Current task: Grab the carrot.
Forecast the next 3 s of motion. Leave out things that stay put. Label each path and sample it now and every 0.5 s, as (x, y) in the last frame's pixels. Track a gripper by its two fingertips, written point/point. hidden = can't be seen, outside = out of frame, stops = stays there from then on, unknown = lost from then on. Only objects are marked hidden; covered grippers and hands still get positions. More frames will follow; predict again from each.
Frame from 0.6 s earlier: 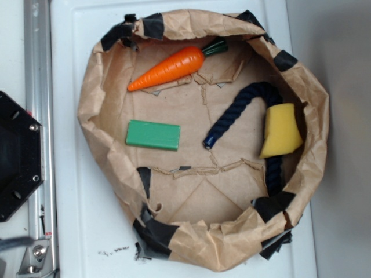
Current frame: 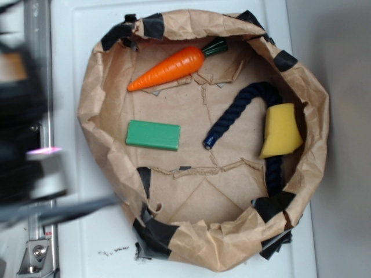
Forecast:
orange toy carrot: (176, 66) (176, 66) (176, 66) (176, 66) (180, 67) (189, 69) (189, 71)
brown paper bag: (204, 138) (204, 138) (205, 137) (208, 137) (211, 139) (211, 142) (211, 142)
yellow sponge: (281, 131) (281, 131) (280, 131) (276, 131) (273, 130) stops
robot's right gripper: (42, 97)/(52, 183) (168, 99)/(194, 162) (191, 99)/(215, 148) (175, 57)/(194, 105) (175, 48)/(191, 95) (194, 56)/(207, 91) (193, 60)/(204, 93)

